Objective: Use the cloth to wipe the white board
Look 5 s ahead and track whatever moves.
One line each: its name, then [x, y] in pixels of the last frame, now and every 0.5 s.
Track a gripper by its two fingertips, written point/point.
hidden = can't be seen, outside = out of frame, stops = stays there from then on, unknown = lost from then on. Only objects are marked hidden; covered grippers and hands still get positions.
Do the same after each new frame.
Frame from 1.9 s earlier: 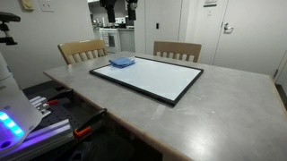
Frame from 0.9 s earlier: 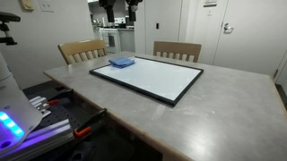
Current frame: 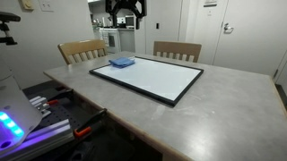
gripper: [138, 29]/[117, 27] [139, 34]/[119, 32] [137, 37]/[119, 36] [136, 41]/[120, 41] [135, 45]/[120, 45] [133, 47]/[119, 46] [129, 46]/[115, 46] [122, 47]/[109, 48] [123, 50]/[111, 52] [121, 52]/[110, 55] [120, 53]/[110, 56]

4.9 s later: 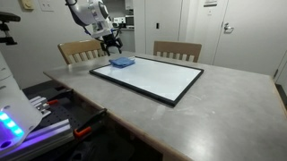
blue cloth: [122, 63] [122, 63] [122, 63] [122, 63] [122, 63] [122, 63] [124, 62] [126, 62] [126, 60] [124, 57] [120, 49]
gripper: [120, 53]/[110, 55] [120, 54]/[110, 58] [120, 54]/[112, 58] [119, 54]/[112, 59] [118, 58]/[112, 63] [120, 57]/[114, 62] [121, 58]/[115, 63] [122, 60]/[119, 63] [121, 58]/[120, 59] [121, 53]/[121, 53] [118, 44]/[117, 44]

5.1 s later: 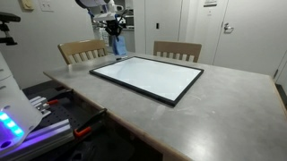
blue cloth: [119, 46] [123, 42] [122, 45] [124, 49] [125, 53] [125, 58] [124, 60] [126, 60] [132, 61] [137, 63] [143, 65]
gripper: [118, 41]/[117, 41] [121, 37]/[121, 37] [119, 40]/[119, 40] [123, 42]/[122, 41] [122, 50]/[122, 50] [127, 58]/[127, 58] [128, 62]/[127, 62] [129, 62]/[128, 62] [136, 63]/[136, 63] [141, 65]/[140, 65] [147, 67]/[147, 67]

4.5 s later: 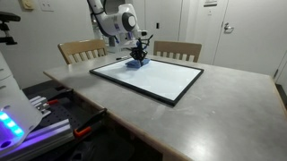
blue cloth: [137, 63] [143, 66] [150, 67] [157, 69] [164, 71] [172, 72] [181, 73] [190, 73] [201, 69] [196, 69] [180, 74]
gripper: [141, 65]/[141, 65] [148, 67]/[147, 67] [154, 69]/[153, 69] [162, 71]/[161, 71] [170, 74]/[169, 74] [178, 73]/[177, 73] [188, 73]/[187, 73] [197, 72]/[196, 72] [206, 63]/[205, 64] [197, 56]/[197, 56] [169, 73]/[169, 74]

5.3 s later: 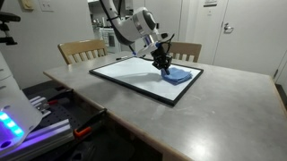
blue cloth: [176, 76] [165, 73] [151, 68] [142, 66] [137, 64] [132, 63] [128, 62] [124, 61] [121, 60] [120, 58] [115, 53]
gripper: [168, 74]/[167, 75] [157, 72]/[157, 72] [143, 68]/[142, 68] [135, 66]/[134, 66] [130, 63]/[130, 63] [127, 62]/[126, 62] [123, 60]/[122, 60] [119, 60]/[119, 59] [116, 59]/[116, 59] [115, 57]/[115, 56] [113, 49]/[112, 49]

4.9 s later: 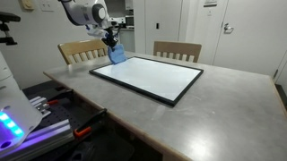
blue cloth: [117, 54] [106, 46] [95, 48] [101, 57] [105, 61] [107, 63] [108, 66] [111, 69] [115, 70] [122, 72] [128, 74]
gripper: [113, 50]/[113, 50] [103, 41]/[102, 41] [93, 43]/[92, 42] [102, 54]/[102, 54] [105, 58]/[105, 58] [107, 61]/[106, 61] [109, 66]/[109, 66] [113, 69]/[113, 69] [119, 71]/[119, 71] [124, 72]/[123, 71] [130, 74]/[130, 74]

